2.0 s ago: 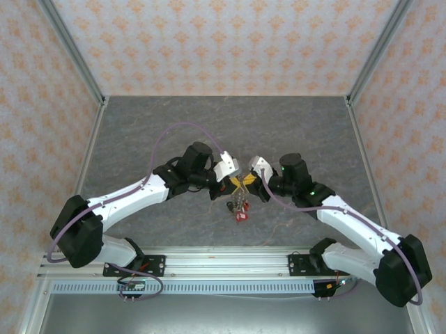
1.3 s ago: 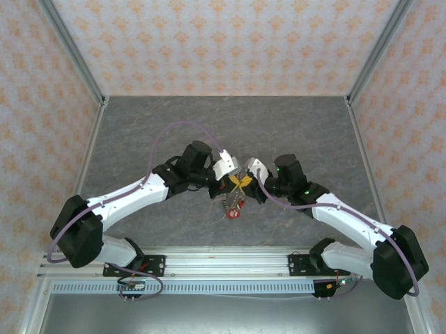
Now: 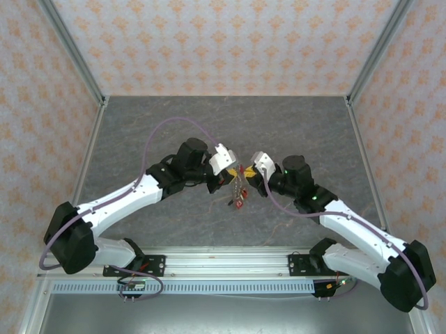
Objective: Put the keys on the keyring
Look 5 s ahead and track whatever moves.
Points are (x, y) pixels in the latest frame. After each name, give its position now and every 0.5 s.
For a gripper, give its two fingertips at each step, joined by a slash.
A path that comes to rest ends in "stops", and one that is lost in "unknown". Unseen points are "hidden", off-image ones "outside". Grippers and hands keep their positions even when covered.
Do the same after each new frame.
metal keyring disc with tagged keys: (237, 181) (220, 177) (211, 182) (217, 191) (224, 195) (226, 193) (229, 194) stops
robot's left gripper: (236, 174)/(236, 174) (218, 166)/(218, 166) (204, 170)/(204, 170) (218, 181)/(218, 181) (231, 184)/(231, 184) (236, 183)/(236, 183) (243, 189)/(243, 189) (249, 191)/(250, 194) (221, 156)/(230, 165) (166, 144)/(190, 152) (144, 145)/(170, 148)
robot's right gripper: (245, 173)/(247, 171) (252, 167)/(254, 165) (253, 166)/(255, 163) (253, 165)/(256, 163) (255, 164)/(258, 162) (263, 160)/(267, 158) (269, 161)/(274, 158) (276, 160)/(287, 156) (289, 156)/(307, 154) (295, 158)/(315, 158) (289, 161)/(307, 159)

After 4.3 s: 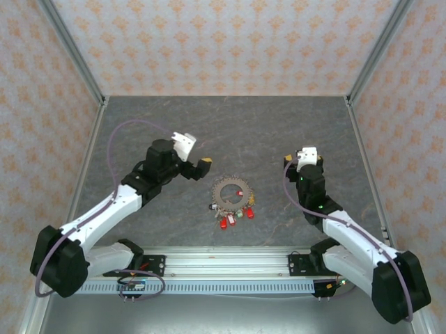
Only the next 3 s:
robot's left gripper: (187, 146)/(209, 159) (152, 146)/(178, 151) (138, 150)/(164, 152) (132, 154)/(158, 154) (140, 154)/(164, 155) (138, 157)/(162, 157) (138, 157)/(162, 157)
robot's right gripper: (292, 156)/(311, 156) (295, 160)/(313, 160) (293, 158)/(310, 157) (300, 151)/(324, 156) stops

